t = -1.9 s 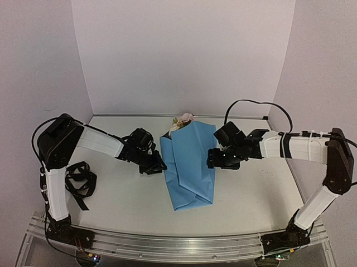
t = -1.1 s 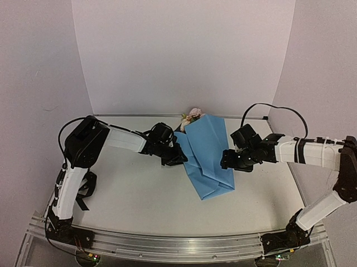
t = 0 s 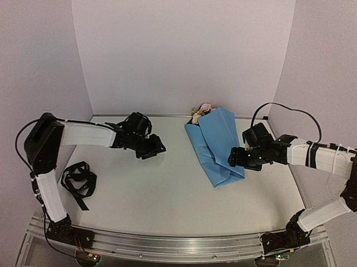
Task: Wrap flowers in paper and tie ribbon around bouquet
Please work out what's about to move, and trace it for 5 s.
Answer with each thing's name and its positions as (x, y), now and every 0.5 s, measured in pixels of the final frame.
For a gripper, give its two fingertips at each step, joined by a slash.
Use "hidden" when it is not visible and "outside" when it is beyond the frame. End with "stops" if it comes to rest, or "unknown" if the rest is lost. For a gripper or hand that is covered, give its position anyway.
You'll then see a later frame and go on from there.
black ribbon: (79, 181) (79, 181) (79, 181) (99, 179) (119, 177) (137, 175) (137, 175) (137, 175) (138, 173) (141, 168) (159, 163)
left gripper: (156, 155)/(166, 150) (124, 174)/(135, 166) (89, 194)/(102, 184) (107, 183)/(118, 174) (124, 171)/(134, 163) (135, 161)/(144, 154) (104, 176)/(113, 167) (104, 178)/(113, 170) (109, 172)/(117, 164) (113, 166)/(121, 159) (113, 168)/(121, 160)
right gripper: (231, 167)/(228, 161) (225, 169)/(221, 163) (219, 171)/(215, 164) (211, 171)/(206, 164) (202, 170)/(198, 164) (191, 169)/(186, 162) (148, 168)/(144, 162) (142, 174)/(139, 167) (142, 166)/(140, 160) (155, 136)/(152, 132) (202, 121)/(199, 118)

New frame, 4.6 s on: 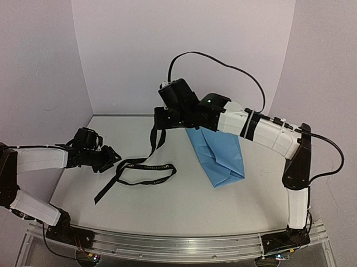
black ribbon: (142, 166) (163, 162) (170, 162) (175, 160) (182, 162) (188, 168) (190, 176) (187, 178) (191, 179) stops
left gripper: (113, 165)/(122, 159) (113, 169)/(120, 161) (128, 167)/(133, 164) (127, 166)/(131, 165) (104, 161)/(108, 159) (91, 156)/(95, 154) (90, 156)/(94, 154) (89, 160)/(99, 155) (109, 148)/(120, 141) (138, 143)/(148, 135) (176, 147)/(184, 140)
right gripper: (158, 129)/(155, 125) (213, 120)/(210, 116) (226, 112)/(223, 109) (239, 115)/(236, 112) (273, 127)/(270, 124) (296, 137)/(293, 134) (300, 152)/(297, 150) (295, 161)/(292, 158) (272, 153)/(259, 150) (256, 150)/(239, 145) (251, 152)/(237, 146)

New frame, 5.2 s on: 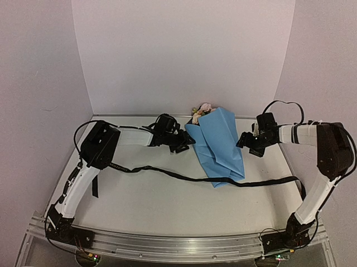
blue wrapping paper: (218, 146) (218, 147) (216, 146) (214, 145) (213, 143) (210, 139) (204, 141) (197, 143) (188, 153) (176, 168) (173, 173)
bunch of pink flowers: (208, 124) (208, 124) (208, 124) (207, 123) (206, 122) (205, 121) (198, 124) (191, 127) (183, 133) (174, 142) (171, 145)
left gripper: (189, 149)/(196, 142) (193, 150)/(199, 144) (194, 151)/(201, 144) (195, 149)/(202, 142) (196, 144)/(202, 138) (196, 142)/(202, 136) (189, 144)/(195, 139) (182, 146)/(186, 141) (172, 154)/(176, 149) (160, 165)/(163, 161) (156, 169)/(160, 165)
right gripper: (250, 153)/(237, 146) (243, 158)/(232, 148) (238, 156)/(226, 148) (233, 153)/(224, 147) (228, 148)/(224, 144) (223, 146)/(219, 143) (215, 147)/(211, 144) (207, 149)/(203, 146) (197, 160)/(193, 157) (186, 176)/(183, 173) (182, 183)/(179, 180)

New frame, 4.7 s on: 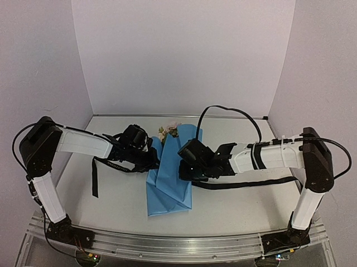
blue wrapping paper: (173, 171) (172, 173) (172, 175) (174, 176) (176, 177) (178, 172) (174, 176) (171, 179) (171, 179) (171, 179) (173, 178)
left gripper: (157, 168)/(160, 164) (156, 170)/(160, 166) (155, 171)/(160, 167) (154, 168)/(158, 165) (153, 166)/(157, 163) (153, 166)/(158, 164) (151, 167)/(156, 164) (148, 166)/(152, 162) (148, 170)/(153, 167) (149, 174)/(152, 171) (148, 177)/(152, 174)
right gripper: (183, 180)/(180, 177) (182, 184)/(178, 181) (181, 187)/(178, 184) (183, 183)/(180, 180) (185, 180)/(181, 177) (180, 180)/(177, 176) (170, 188)/(167, 184) (163, 195)/(160, 191) (162, 195)/(158, 191) (160, 195)/(157, 191) (161, 194)/(156, 188)

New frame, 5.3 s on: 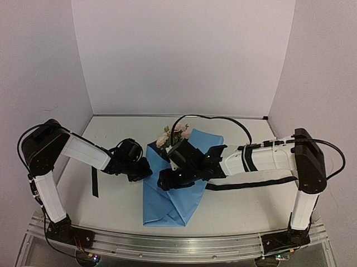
left gripper: (148, 176)/(152, 173) (148, 171)/(154, 166) (143, 171)/(147, 163) (144, 181)/(145, 166) (151, 181)/(150, 166) (154, 180)/(150, 166) (149, 173)/(150, 164) (148, 166)/(152, 159) (151, 164)/(154, 160) (154, 163)/(157, 159) (154, 163)/(157, 161)
right gripper: (165, 191)/(158, 185) (186, 180)/(183, 174) (203, 176)/(200, 172) (200, 176)/(197, 172) (169, 179)/(166, 176) (162, 191)/(159, 187) (163, 192)/(160, 189) (163, 192)/(160, 189) (167, 191)/(162, 186) (178, 187)/(169, 181) (186, 196)/(179, 193)

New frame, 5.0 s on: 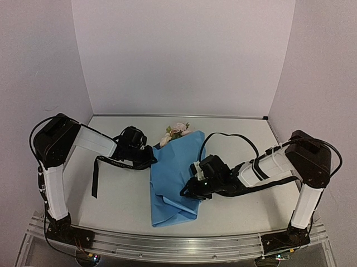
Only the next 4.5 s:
left gripper: (154, 164)/(157, 161) (155, 164)/(158, 161) (156, 164)/(159, 162) (157, 165)/(160, 162) (157, 165)/(160, 162) (157, 164)/(161, 161) (156, 161)/(160, 158) (159, 174)/(165, 170) (173, 200)/(177, 197) (172, 209)/(177, 206)
right gripper: (186, 197)/(180, 194) (190, 203)/(184, 200) (194, 210)/(189, 206) (199, 215)/(193, 211) (203, 212)/(196, 207) (200, 220)/(196, 216) (197, 220)/(193, 216) (194, 220)/(190, 216) stops

